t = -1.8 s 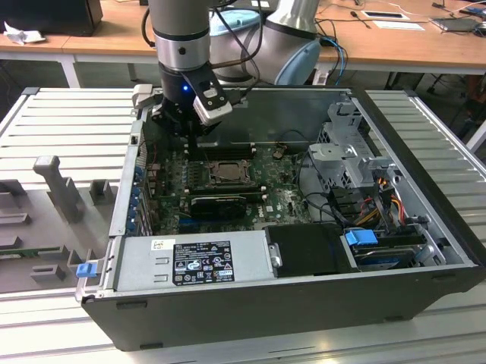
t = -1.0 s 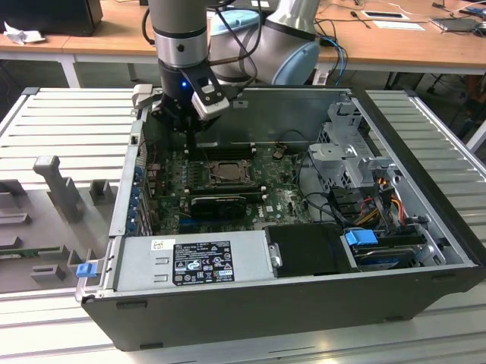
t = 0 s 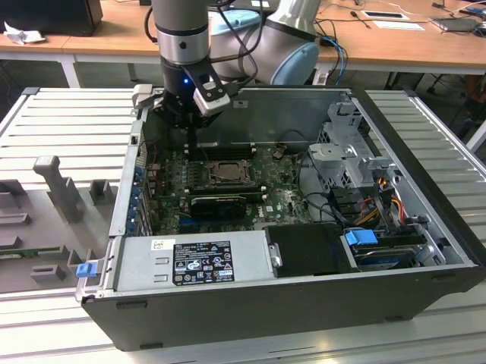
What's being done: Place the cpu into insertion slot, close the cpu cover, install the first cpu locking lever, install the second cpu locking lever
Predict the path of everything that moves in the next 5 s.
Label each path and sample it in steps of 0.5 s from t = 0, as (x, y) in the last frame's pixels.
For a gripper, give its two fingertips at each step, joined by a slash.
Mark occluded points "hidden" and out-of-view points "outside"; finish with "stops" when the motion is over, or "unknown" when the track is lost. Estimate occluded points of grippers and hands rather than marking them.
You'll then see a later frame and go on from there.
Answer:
first metal cpu locking lever: (204, 153) (206, 153) (208, 152) (210, 151) (214, 151) (225, 154) stops
gripper: (193, 143)/(193, 143) (198, 143)/(197, 143) (202, 143)/(201, 143) (206, 143)/(206, 143) (209, 143)/(209, 143) (212, 143)/(211, 143) (214, 143)/(214, 143) stops

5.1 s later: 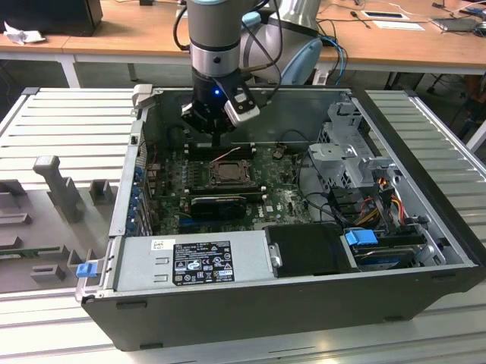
gripper: (217, 146)/(216, 146) (217, 146)/(216, 146) (217, 147)/(216, 147) (219, 148)/(219, 148) (222, 150)/(222, 150) (224, 150)/(224, 150) (227, 149)/(227, 149) (229, 150)/(229, 150) (232, 151)/(232, 151) stops

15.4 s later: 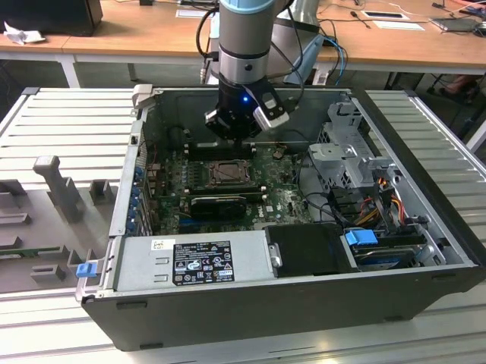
gripper: (237, 152)/(237, 152) (237, 154)/(237, 154) (238, 158)/(237, 158) (238, 155)/(238, 155) (239, 155)/(238, 155) (239, 157)/(239, 157) (239, 159)/(239, 159) (239, 161)/(239, 161) (240, 166)/(240, 166) (239, 168)/(239, 168) (239, 173)/(238, 173)

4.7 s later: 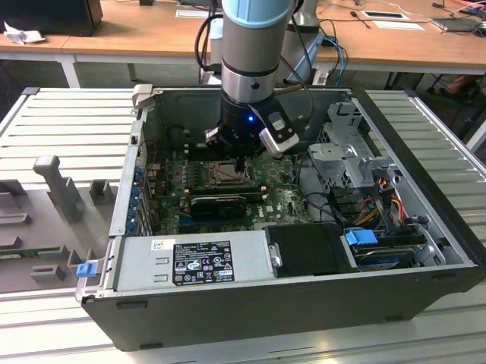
gripper: (239, 170)/(239, 170) (238, 174)/(238, 174) (233, 174)/(232, 175) (227, 175)/(227, 175) (222, 177)/(222, 177) (220, 181)/(220, 181) (219, 183)/(219, 183) (218, 181)/(217, 181) (216, 181)/(216, 181) stops

